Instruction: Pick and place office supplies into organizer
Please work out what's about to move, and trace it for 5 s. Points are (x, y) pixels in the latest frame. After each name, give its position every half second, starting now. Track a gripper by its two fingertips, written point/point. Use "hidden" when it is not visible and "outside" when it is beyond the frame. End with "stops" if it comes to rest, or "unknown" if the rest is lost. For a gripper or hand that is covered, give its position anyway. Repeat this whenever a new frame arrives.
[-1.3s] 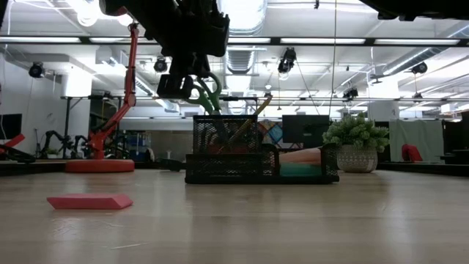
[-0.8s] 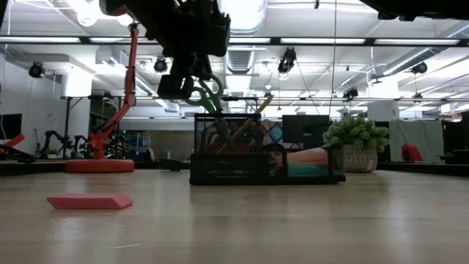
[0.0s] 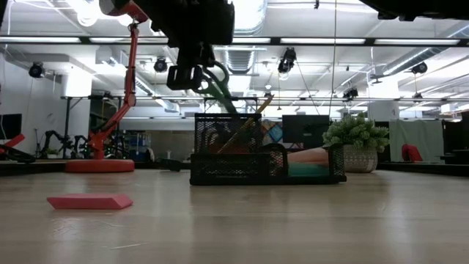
green-handled scissors: (224, 101) (226, 101) (228, 101) (230, 100) (228, 105) (219, 110) (216, 116) (210, 118) stops
robot's left gripper: (212, 58)/(211, 61) (211, 72)/(210, 76) (217, 63)/(217, 66) (216, 54)/(216, 57) (220, 59)/(219, 65) (221, 54)/(219, 69) (229, 57)/(226, 74) (227, 48)/(225, 65) (221, 15)/(221, 31) outside (96, 72)/(91, 56)

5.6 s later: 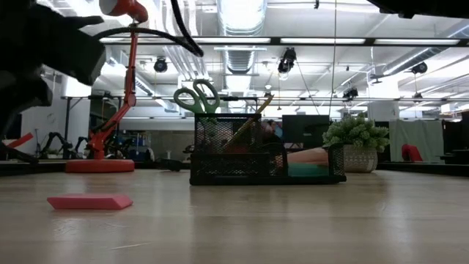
green eraser: hidden hidden hidden hidden hidden (9, 165) (71, 147) (189, 113) (231, 126) (230, 129) (229, 130)
robot's left gripper: outside outside outside outside outside outside (79, 142)/(76, 141) (213, 98)/(212, 97) (238, 113)/(238, 113) (236, 118)/(235, 118) (235, 120)/(234, 121)

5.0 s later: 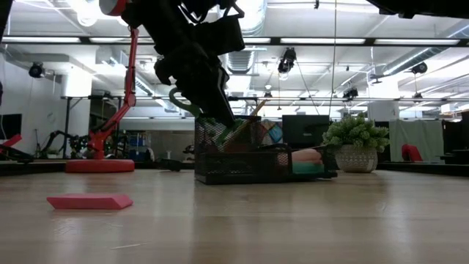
green eraser: (229, 131) (227, 172) stops
pink eraser: (90, 202) (90, 202) (90, 202) (90, 202) (90, 202) (90, 202) (90, 202) (91, 201) (89, 197) (96, 189) (157, 167)
robot's left gripper: (235, 120)/(234, 121) (235, 120)/(234, 121) (240, 110)/(239, 111) (199, 120)/(194, 118) (146, 123)/(137, 115) (119, 159)/(96, 153) (106, 201)/(77, 210) (105, 205)/(84, 214) (98, 204)/(94, 206) (101, 183)/(97, 184) (171, 152)/(169, 151)

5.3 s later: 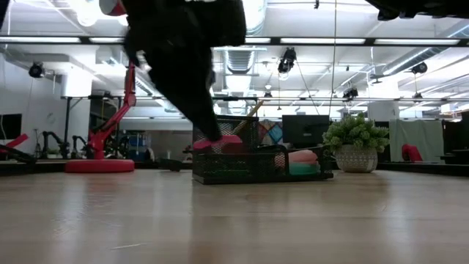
pink eraser: (218, 142) (236, 135) (235, 139) (234, 162) (234, 168) stops
robot's left gripper: (219, 133)/(219, 133) (237, 127)/(238, 128) (236, 131)/(237, 132) (234, 135)/(237, 136) (237, 130)/(239, 129) (171, 86)/(163, 73) outside outside outside outside outside

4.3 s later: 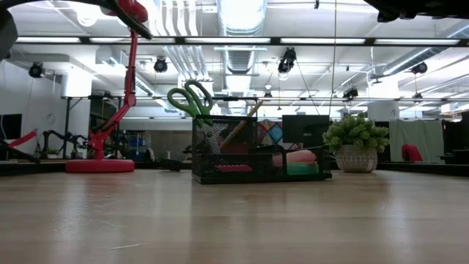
small black clip: hidden hidden hidden hidden hidden hidden hidden (45, 171) (181, 144) (236, 136) (236, 137)
robot's left gripper: outside outside outside outside outside outside outside (78, 168)/(75, 167) (231, 124)/(231, 124) (243, 125)/(243, 125) (243, 126)/(243, 127)

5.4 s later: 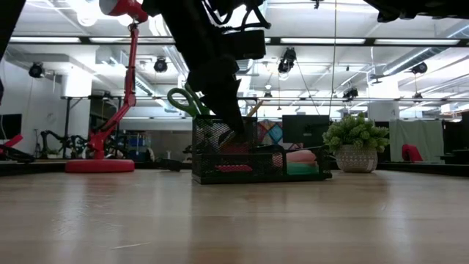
robot's left gripper: (243, 126)/(243, 128) (282, 89)/(283, 89) (262, 34)/(262, 34) (181, 39)/(181, 39) (141, 51)/(141, 51) (122, 59)/(122, 59) (118, 65)/(118, 65) (118, 61)/(118, 61) (114, 70)/(114, 70) stops
robot's right gripper: outside outside outside outside outside outside (369, 35)/(369, 35) (351, 65)/(351, 65) (359, 74)/(359, 74) (366, 72)/(366, 72) (366, 72)/(366, 72)

